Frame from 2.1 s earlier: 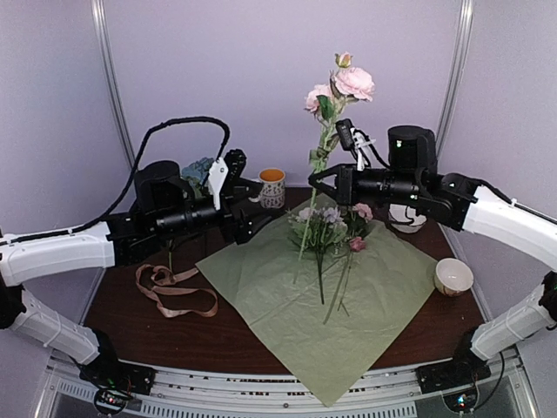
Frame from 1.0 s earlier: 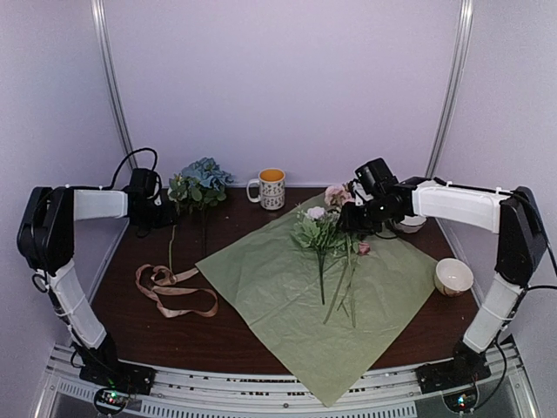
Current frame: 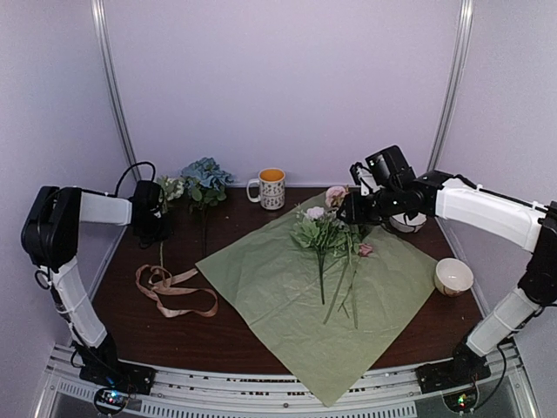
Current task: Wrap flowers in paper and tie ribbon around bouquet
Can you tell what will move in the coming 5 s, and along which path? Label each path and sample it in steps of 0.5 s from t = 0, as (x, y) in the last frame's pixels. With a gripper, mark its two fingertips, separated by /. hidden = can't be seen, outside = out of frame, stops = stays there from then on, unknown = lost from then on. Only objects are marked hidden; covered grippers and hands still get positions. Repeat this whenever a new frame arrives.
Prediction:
white flower stem: (167, 210) (176, 118) (277, 88) (326, 94) (367, 132) (357, 192) (341, 223) stops
blue flower bunch: (205, 192) (205, 192) (205, 192) (205, 192) (205, 192) (205, 192) (205, 192) (206, 192) (203, 184) (176, 134) (253, 94)
robot's left gripper: (165, 235)/(166, 234) (171, 169)/(172, 169) (261, 173)/(261, 173) (289, 192)/(289, 193) (278, 191)/(289, 206) (203, 188)/(229, 189) (168, 222)/(190, 218) (191, 237)/(210, 232) (199, 235)/(201, 234) (169, 187)/(171, 186) (246, 171)/(247, 172)
robot's right gripper: (337, 215)/(351, 216) (322, 206)/(335, 205) (279, 175)/(290, 167) (280, 162)/(282, 161) (334, 180)/(335, 180) (341, 240)/(342, 240) (329, 239)/(341, 241) (339, 228)/(352, 229) (339, 225)/(354, 225) (353, 212)/(367, 213) (324, 194)/(335, 191)

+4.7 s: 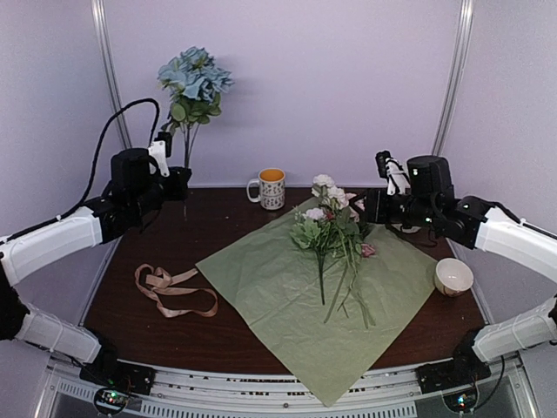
blue flower bunch: (192, 104) (307, 86) (325, 95) (328, 142) (326, 199) (305, 226) (290, 232) stops
robot's left gripper: (188, 172)/(189, 172) (273, 175)/(274, 176) (301, 193)/(302, 194) (273, 195)/(289, 206) (204, 229)/(224, 231) (202, 245)/(222, 248) (202, 245)/(222, 249) (200, 246)/(220, 251) (198, 237)/(218, 244) (196, 252)/(215, 258) (188, 261)/(206, 267)
robot's right gripper: (349, 203)/(362, 204) (307, 177)/(317, 173) (294, 168)/(299, 167) (331, 192)/(332, 192) (328, 250)/(332, 250) (331, 236)/(345, 238) (341, 253)/(355, 254) (325, 281)/(337, 280) (359, 238)/(382, 237) (387, 274)/(408, 274) (372, 262)/(391, 262)

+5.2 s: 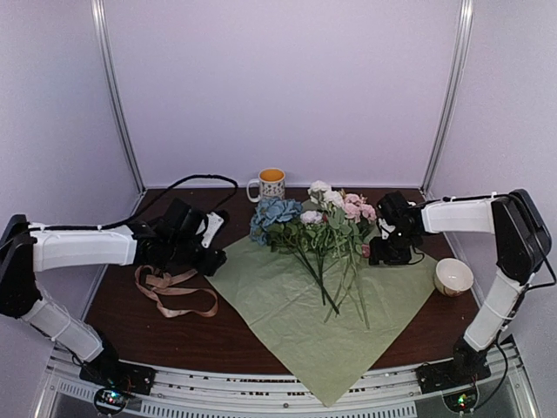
green and peach wrapping paper: (319, 292) (319, 292) (319, 292) (319, 292) (319, 290) (319, 283) (318, 272) stops
robot's left gripper: (208, 248)/(225, 261) (265, 313)/(253, 343) (282, 341)/(260, 362) (292, 339)/(273, 357) (292, 341)/(290, 343) (296, 329)/(296, 329) (291, 311)/(291, 311) (288, 309)/(288, 309) (287, 308)/(287, 309) (287, 308)/(287, 309) (302, 255)/(302, 269)
robot's right gripper: (371, 262)/(389, 262) (353, 267)/(371, 265) (343, 288)/(360, 283) (332, 299)/(349, 294) (334, 299)/(350, 294) (335, 298)/(352, 292) (345, 282)/(360, 271) (345, 319)/(357, 303) (355, 325)/(367, 312) (352, 320)/(352, 320) (353, 324)/(353, 324)

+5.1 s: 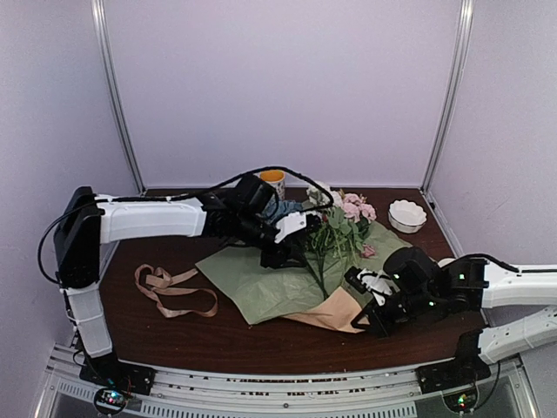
robot's left gripper: (304, 253)/(305, 266) (287, 284)/(288, 295) (331, 224)/(333, 236) (342, 255)/(346, 267) (330, 255)/(335, 266) (305, 219)/(314, 232) (297, 274)/(298, 292) (275, 291)/(276, 307) (272, 292)/(274, 307) (250, 300)/(254, 312) (219, 266)/(230, 271)
robot's right gripper: (353, 325)/(353, 325) (351, 316)/(352, 315) (345, 318)/(345, 317) (345, 318)/(345, 318) (352, 301)/(352, 301) (351, 284)/(351, 284) (345, 284)/(345, 284) (349, 262)/(359, 260) (321, 292)/(324, 291) (322, 309)/(323, 309) (323, 310)/(325, 310)

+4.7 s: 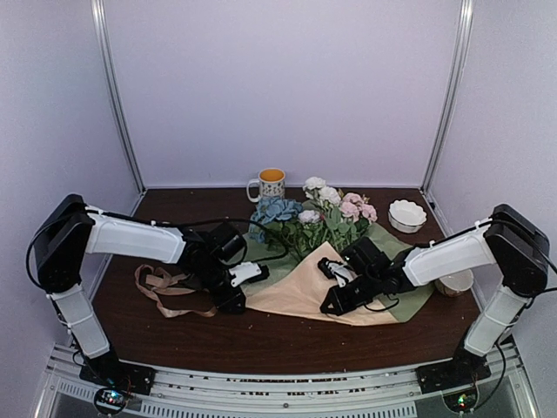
blue flower bunch: (287, 231) (287, 231) (287, 231) (287, 231) (287, 231) (287, 231) (287, 230) (292, 225) (299, 222) stops
green and peach wrapping paper: (318, 269) (318, 269) (318, 269) (318, 269) (318, 269) (318, 269) (321, 268) (335, 266) (345, 265) stops
robot's left gripper: (238, 301)/(243, 312) (205, 267)/(218, 268) (203, 279)/(216, 274) (213, 275)/(221, 271) (212, 287)/(221, 277) (221, 281)/(229, 274) (221, 273)/(221, 273) (253, 228)/(253, 228) (303, 214)/(303, 214) (317, 217)/(317, 217) (321, 227)/(321, 227)
robot's right gripper: (323, 309)/(324, 309) (320, 308)/(323, 307) (317, 306)/(320, 305) (315, 306)/(318, 305) (315, 306)/(318, 305) (315, 306)/(318, 305) (315, 306)/(318, 305) (314, 306)/(316, 305) (307, 307)/(309, 306) (318, 291)/(323, 291) (312, 260)/(335, 255)

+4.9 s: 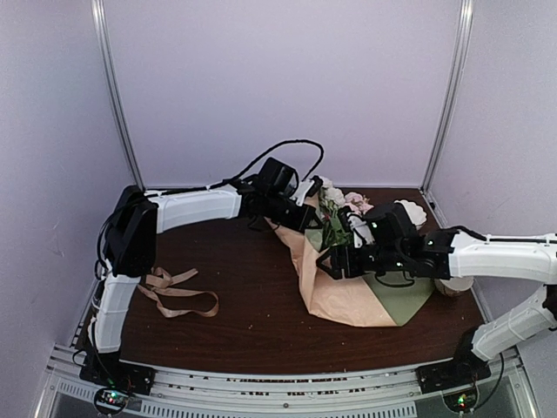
blue flower bunch: (302, 221) (300, 222) (299, 224) (297, 225) (294, 226) stops
robot's left gripper: (321, 228)/(321, 228) (319, 226)/(319, 226) (317, 226)/(317, 226) (303, 218)/(310, 221) (295, 214)/(301, 224) (317, 282)/(317, 302) (323, 303)/(318, 321) (316, 305)/(310, 322) (272, 180)/(278, 203) (294, 205)/(295, 217) (303, 207)/(303, 207)
robot's right gripper: (317, 264)/(339, 260) (302, 249)/(316, 244) (313, 259)/(313, 259) (334, 283)/(334, 283) (339, 284)/(339, 284) (337, 279)/(338, 279) (340, 277)/(340, 277) (343, 285)/(343, 285) (342, 285)/(342, 285) (342, 284)/(342, 284) (345, 282)/(346, 282)

